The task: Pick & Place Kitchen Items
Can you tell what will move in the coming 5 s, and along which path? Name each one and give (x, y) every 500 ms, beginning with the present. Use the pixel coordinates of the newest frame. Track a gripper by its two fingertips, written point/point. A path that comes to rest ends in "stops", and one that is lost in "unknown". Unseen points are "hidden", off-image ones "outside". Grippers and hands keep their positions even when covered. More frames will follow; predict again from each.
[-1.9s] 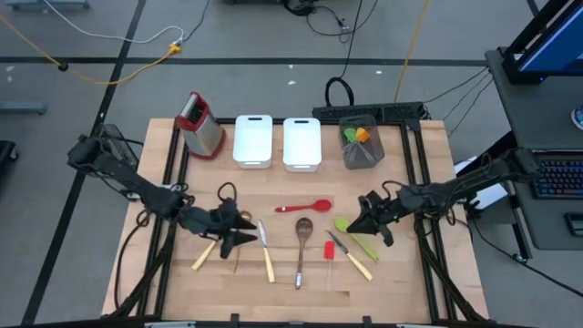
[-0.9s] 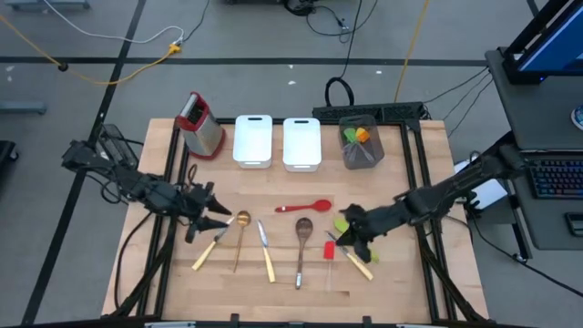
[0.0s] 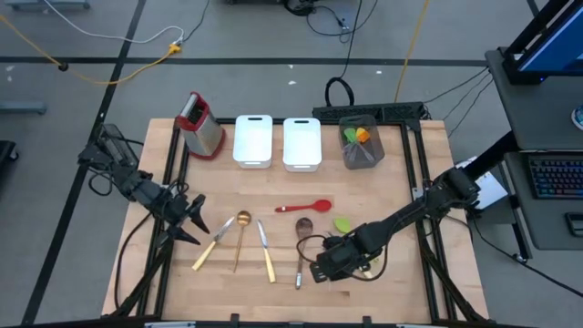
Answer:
robot's right gripper: (332, 280)/(332, 280) (327, 278)/(333, 276) (324, 277)/(336, 276) (321, 268)/(332, 269) (323, 273)/(335, 273) (326, 267)/(335, 268) (335, 260)/(335, 260) (333, 259)/(333, 259) (329, 259)/(333, 259) (333, 254)/(340, 255) (331, 241)/(337, 243)

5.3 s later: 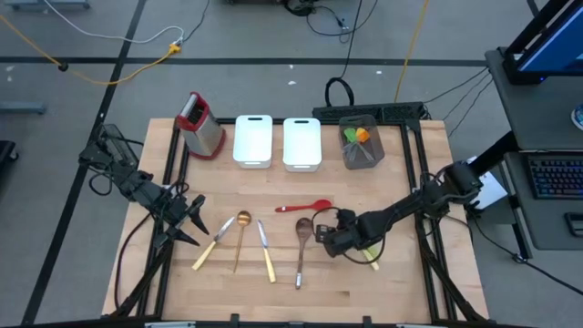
robot's right gripper: (328, 240)/(334, 242) (327, 235)/(333, 237) (320, 236)/(324, 234) (322, 239)/(323, 232) (329, 245)/(326, 234) (337, 250)/(329, 234) (335, 254)/(323, 242) (340, 255)/(329, 243) (334, 253)/(324, 240) (333, 254)/(326, 246) (331, 251)/(328, 247)

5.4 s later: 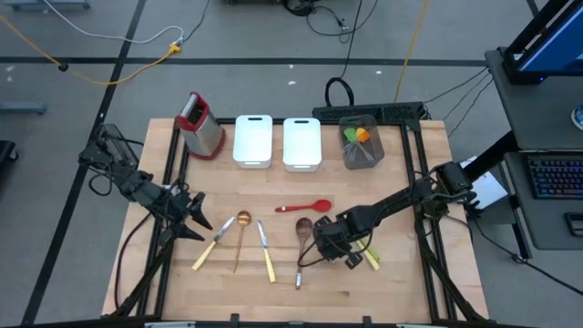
red spatula with clear handle: (324, 259) (325, 252) (324, 242) (325, 222) (340, 178) (354, 133) (356, 131) (358, 130) (360, 131) (360, 138) (361, 142)
robot's right gripper: (337, 250)/(334, 246) (341, 247)/(338, 243) (340, 241)/(337, 237) (339, 222)/(338, 217) (354, 176)/(355, 171) (366, 146)/(369, 142) (366, 135)/(369, 133) (358, 137)/(361, 135) (364, 140)/(367, 138) stops

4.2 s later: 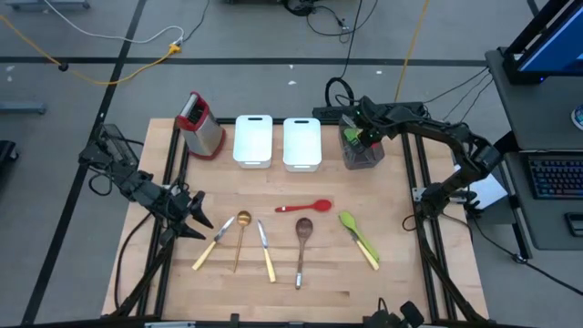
robot's right gripper: (364, 141)/(368, 138) (362, 145)/(367, 142) (361, 141)/(365, 137) (365, 157)/(365, 157) (371, 192)/(371, 192) (375, 213)/(375, 213) (375, 222)/(375, 222) (373, 220)/(373, 220) (373, 225)/(376, 220) (366, 236)/(372, 228) (360, 237)/(366, 228)

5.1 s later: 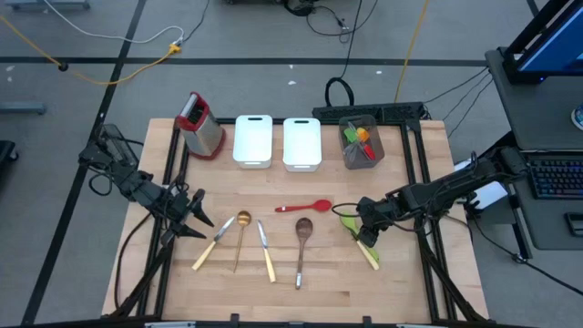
green spoon: (359, 236) (359, 236) (359, 236) (360, 233) (361, 229) (355, 227) (349, 226) (347, 228) (353, 220) (333, 187) (327, 167)
robot's right gripper: (361, 236)/(367, 227) (357, 239)/(362, 230) (356, 237)/(362, 228) (361, 226)/(364, 221) (363, 223)/(363, 222) (362, 222)/(362, 221) (346, 222)/(347, 221) (341, 230)/(340, 229) (350, 226)/(349, 225) (329, 185)/(329, 184) (325, 165)/(326, 164)

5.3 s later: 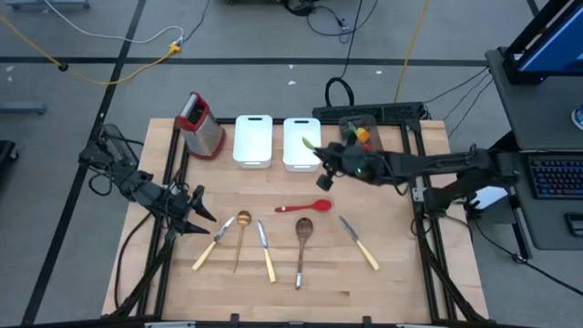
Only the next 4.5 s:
green spoon: (317, 153) (309, 129) (305, 133) (301, 136) (301, 136) (301, 139) (300, 142) stops
robot's right gripper: (316, 152)/(317, 150) (307, 131)/(308, 130) (297, 124)/(298, 123) (296, 134)/(297, 134) (297, 136)/(298, 135) (297, 137)/(299, 136) (296, 137)/(299, 136) (298, 141)/(299, 140) (315, 173)/(315, 173) (340, 184)/(340, 184)

